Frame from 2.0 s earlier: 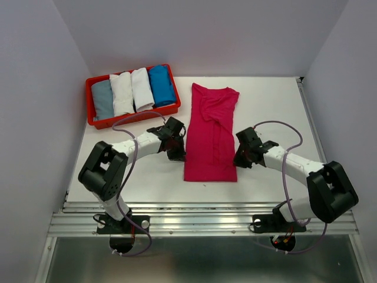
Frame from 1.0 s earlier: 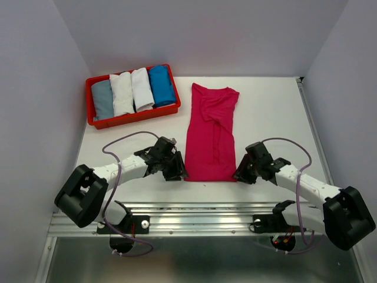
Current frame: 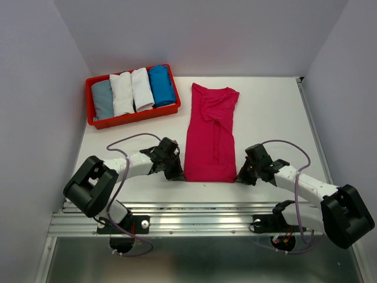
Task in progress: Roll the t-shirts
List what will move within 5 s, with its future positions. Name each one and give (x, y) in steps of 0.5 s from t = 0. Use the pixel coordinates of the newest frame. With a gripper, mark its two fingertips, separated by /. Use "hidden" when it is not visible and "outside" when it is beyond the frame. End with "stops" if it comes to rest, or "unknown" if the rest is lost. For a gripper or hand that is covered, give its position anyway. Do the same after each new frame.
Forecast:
magenta t-shirt: (211, 133) (211, 131) (211, 129) (211, 127) stops
robot's left gripper: (185, 179)/(185, 179) (184, 172)/(184, 172) (186, 165)/(186, 165) (187, 158)/(187, 158) (186, 154)/(187, 153) (180, 143)/(184, 142) (198, 160)/(198, 160) (200, 157)/(200, 157) (198, 153)/(198, 153) (196, 150)/(196, 150) (189, 154)/(189, 154)
robot's right gripper: (235, 180)/(235, 180) (236, 170)/(236, 170) (236, 163)/(236, 163) (235, 157)/(235, 157) (234, 152)/(238, 154) (238, 143)/(238, 143) (229, 159)/(229, 159) (230, 155)/(230, 155) (229, 150)/(229, 150) (222, 150)/(222, 150) (229, 149)/(229, 149)

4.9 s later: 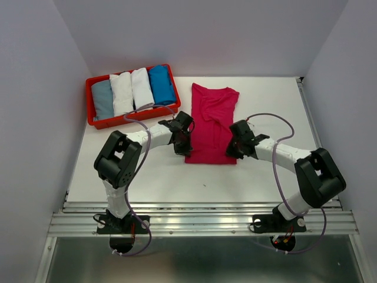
robot's left gripper: (190, 155)/(190, 155) (189, 151)/(189, 151) (190, 150)/(190, 150) (193, 150)/(193, 150) (202, 157)/(202, 157) (197, 154)/(197, 154) (179, 167)/(188, 164) (182, 162)/(188, 159) (186, 162)/(188, 161) stops
robot's right gripper: (227, 153)/(227, 153) (231, 152)/(231, 152) (229, 147)/(229, 147) (216, 156)/(216, 156) (224, 150)/(224, 150) (230, 156)/(230, 156) (241, 165)/(247, 170) (235, 163)/(241, 168) (235, 164)/(238, 166) (236, 164)/(236, 164) (237, 166)/(237, 166)

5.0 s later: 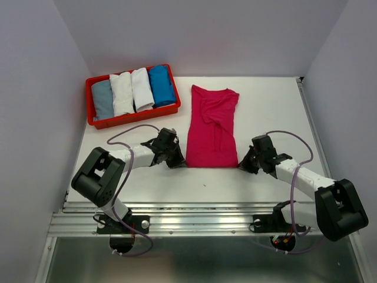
magenta t-shirt: (212, 129) (211, 137) (211, 136) (211, 133) stops
robot's left gripper: (187, 165)/(187, 165) (187, 173)/(187, 173) (186, 168)/(186, 168) (186, 161)/(186, 161) (186, 152)/(186, 152) (181, 153)/(187, 149) (186, 144)/(186, 144) (203, 153)/(203, 153) (199, 150)/(199, 150) (190, 150)/(190, 150) (186, 148)/(186, 148)
robot's right gripper: (237, 167)/(237, 167) (238, 174)/(238, 174) (239, 169)/(239, 169) (237, 160)/(237, 160) (236, 157)/(236, 157) (231, 149)/(237, 151) (232, 143)/(232, 143) (222, 151)/(222, 151) (228, 149)/(228, 149) (232, 151)/(232, 151) (233, 142)/(233, 142)

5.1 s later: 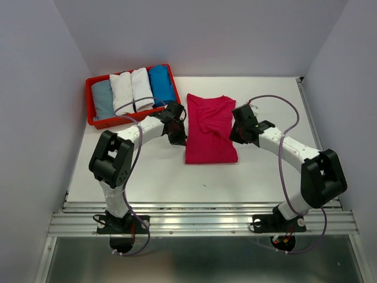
magenta t-shirt: (211, 131) (211, 131) (213, 135) (217, 141) (219, 144) (220, 144) (219, 144) (217, 145) (215, 146) stops
robot's left gripper: (186, 145)/(186, 145) (192, 156)/(192, 156) (190, 158)/(190, 158) (185, 147)/(185, 147) (164, 126)/(164, 126) (160, 139)/(160, 139) (153, 141)/(153, 141) (147, 149)/(155, 144) (147, 152)/(156, 147) stops
robot's right gripper: (232, 138)/(232, 138) (230, 149)/(230, 149) (229, 157)/(229, 157) (215, 177)/(215, 177) (210, 159)/(212, 159) (196, 173)/(205, 166) (197, 177)/(202, 172) (192, 175)/(192, 175) (184, 175)/(195, 168) (184, 178)/(195, 169) (192, 174)/(196, 171)

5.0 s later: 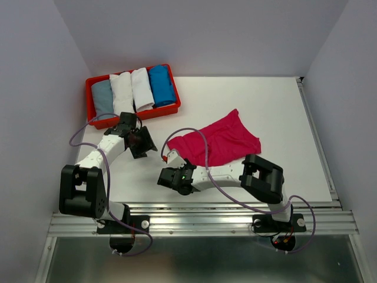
robot's left gripper: (147, 155)/(157, 150) (151, 163)/(164, 155) (164, 161)/(176, 153) (172, 156)/(182, 149) (179, 153)/(179, 153) (175, 154)/(175, 154) (175, 154)/(175, 154) (175, 154)/(175, 154) (169, 148)/(178, 142) (167, 141)/(176, 136) (174, 144)/(175, 144)
robot's right gripper: (192, 174)/(196, 171) (195, 174)/(195, 174) (194, 174)/(194, 174) (194, 173)/(194, 173) (193, 175)/(199, 171) (181, 176)/(195, 166) (189, 176)/(197, 168) (193, 173)/(193, 173) (189, 177)/(190, 176) (196, 172)/(197, 172) (198, 176)/(199, 176)

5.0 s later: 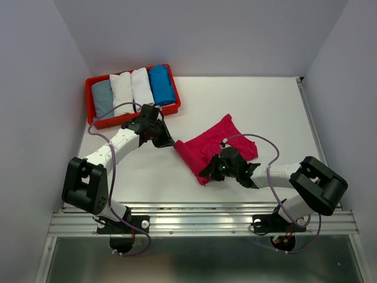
robot's left gripper: (174, 144)/(175, 144) (182, 153)/(182, 153) (188, 149)/(188, 149) (190, 149)/(190, 149) (190, 145)/(190, 145) (187, 148)/(187, 148) (191, 146)/(191, 146) (187, 137)/(187, 137) (165, 128)/(165, 128) (164, 138)/(165, 138) (161, 149)/(173, 143)
robot's right gripper: (198, 176)/(199, 176) (200, 177)/(200, 177) (200, 176)/(207, 178) (206, 168)/(222, 170) (205, 165)/(205, 165) (213, 178)/(213, 178) (211, 178)/(211, 178) (208, 169)/(209, 169) (194, 179)/(207, 172) (202, 179)/(211, 173) (206, 176)/(206, 176)

